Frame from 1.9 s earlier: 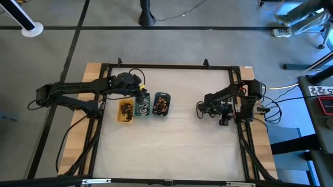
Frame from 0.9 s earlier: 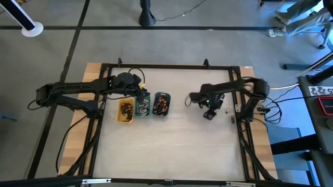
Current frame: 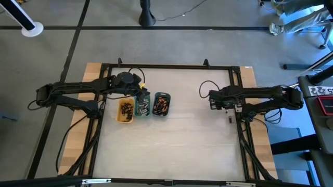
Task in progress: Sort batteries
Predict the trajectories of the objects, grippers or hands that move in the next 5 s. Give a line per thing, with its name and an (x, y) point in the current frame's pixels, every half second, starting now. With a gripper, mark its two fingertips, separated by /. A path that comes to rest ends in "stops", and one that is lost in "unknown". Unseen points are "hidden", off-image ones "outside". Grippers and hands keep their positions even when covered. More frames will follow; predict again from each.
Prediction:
silver battery: (226, 111) hidden hidden hidden hidden (186, 87) (179, 86) (178, 89) stops
robot's left gripper: (147, 90)/(150, 93) (147, 88)/(150, 91) (147, 88)/(150, 91) (148, 89)/(150, 92) (150, 89)/(152, 92) (157, 82)/(159, 84) (170, 82)/(170, 83) (178, 84)/(179, 85) (179, 86)/(180, 87) stops
robot's right gripper: (220, 107)/(226, 107) (217, 116)/(221, 113) (223, 112)/(228, 110) (223, 112)/(228, 111) (220, 108)/(220, 108) (184, 86)/(184, 86) (177, 89)/(177, 89) (177, 92)/(177, 91) stops

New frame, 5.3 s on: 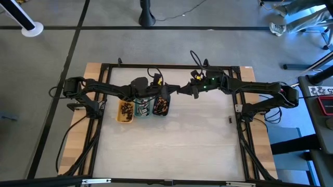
silver battery: (177, 90) (172, 87) (149, 102) (144, 108) stops
robot's left gripper: (180, 88)/(180, 88) (176, 83)/(177, 83) (147, 96)/(148, 97) (142, 100)/(144, 101) (143, 100)/(146, 101) (146, 97)/(149, 98) stops
robot's right gripper: (177, 91)/(177, 91) (179, 90)/(179, 87) (185, 90)/(187, 87) (185, 89)/(188, 86) (188, 95)/(191, 92) (211, 117)/(216, 113) (221, 125)/(223, 117) (223, 121)/(223, 113) (221, 121)/(222, 111) (228, 125)/(230, 114) (231, 127)/(231, 115)

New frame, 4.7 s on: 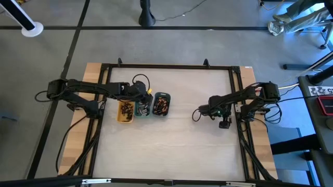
black and copper battery: (230, 119) (230, 119) (231, 119) hidden hidden hidden hidden (162, 106) stops
robot's left gripper: (147, 97)/(150, 98) (147, 96)/(150, 97) (147, 97)/(150, 98) (147, 98)/(150, 99) (150, 96)/(153, 98) (155, 87)/(157, 89) (153, 90)/(154, 93) (150, 93)/(152, 95) (150, 94)/(151, 96) (149, 91)/(151, 94) (150, 89)/(152, 91)
robot's right gripper: (229, 124)/(230, 112) (231, 127)/(230, 115) (233, 128)/(232, 116) (232, 126)/(232, 119) (228, 125)/(228, 119) (210, 123)/(209, 116) (184, 113)/(183, 107) (163, 107)/(163, 100) (161, 100)/(162, 93) (161, 102)/(163, 93) (167, 97)/(170, 87)

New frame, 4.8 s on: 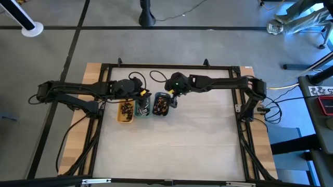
yellow bin of batteries: (125, 111) (125, 111) (125, 111) (125, 111) (125, 109) (124, 109) (126, 96) (127, 88) stops
robot's left gripper: (149, 91)/(151, 94) (146, 86)/(148, 89) (129, 97)/(131, 99) (127, 97)/(127, 100) (128, 96)/(128, 99) (128, 98)/(128, 98) (129, 86)/(129, 86) (129, 77)/(129, 77) (129, 76)/(129, 79) (128, 75)/(127, 81) (136, 86)/(137, 91)
robot's right gripper: (163, 100)/(165, 90) (171, 100)/(173, 90) (177, 95)/(179, 85) (189, 92)/(191, 81) (193, 93)/(195, 82) (194, 92)/(196, 81) (198, 88)/(201, 77) (205, 84)/(208, 74) (206, 86)/(210, 77) stops

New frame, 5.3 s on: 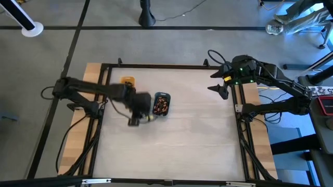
black and copper battery: (161, 106) (161, 106) (161, 106) (161, 106) (161, 106) hidden hidden hidden hidden (159, 89) (159, 89)
green bin of batteries: (143, 105) (143, 105) (143, 98) (143, 90) stops
dark blue bin of batteries: (161, 104) (161, 104) (161, 104) (161, 104) (161, 104) (161, 104) (162, 104) (161, 96) (160, 88) stops
robot's left gripper: (143, 111)/(142, 115) (145, 123)/(145, 123) (147, 114)/(147, 115) (146, 106)/(146, 106) (147, 110)/(147, 110) (156, 124)/(156, 124) (162, 122)/(162, 122) (165, 110)/(165, 110) (164, 99)/(164, 99) (179, 85)/(179, 85) (174, 79)/(174, 79)
robot's right gripper: (207, 89)/(210, 78) (207, 87)/(209, 76) (207, 88)/(210, 77) (207, 88)/(210, 77) (207, 88)/(210, 78) (206, 90)/(209, 79) (201, 90)/(203, 80) (202, 91)/(204, 81) stops

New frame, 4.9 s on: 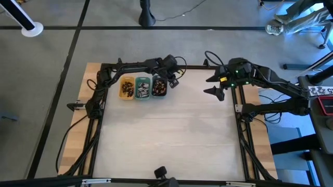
robot's left gripper: (176, 79)/(176, 79) (171, 81)/(171, 81) (174, 79)/(174, 79) (178, 77)/(178, 77) (156, 80)/(156, 80) (137, 82)/(137, 82) (134, 81)/(134, 81) (132, 83)/(132, 83) (127, 85)/(127, 85) (125, 89)/(125, 89) (129, 90)/(129, 90)
robot's right gripper: (203, 91)/(206, 82) (204, 92)/(206, 82) (204, 91)/(206, 82) (207, 89)/(209, 79) (216, 84)/(216, 76) (206, 84)/(206, 82) (206, 85)/(206, 83) (207, 88)/(207, 86) (204, 92)/(204, 90) (204, 94)/(204, 92) (204, 94)/(204, 93)

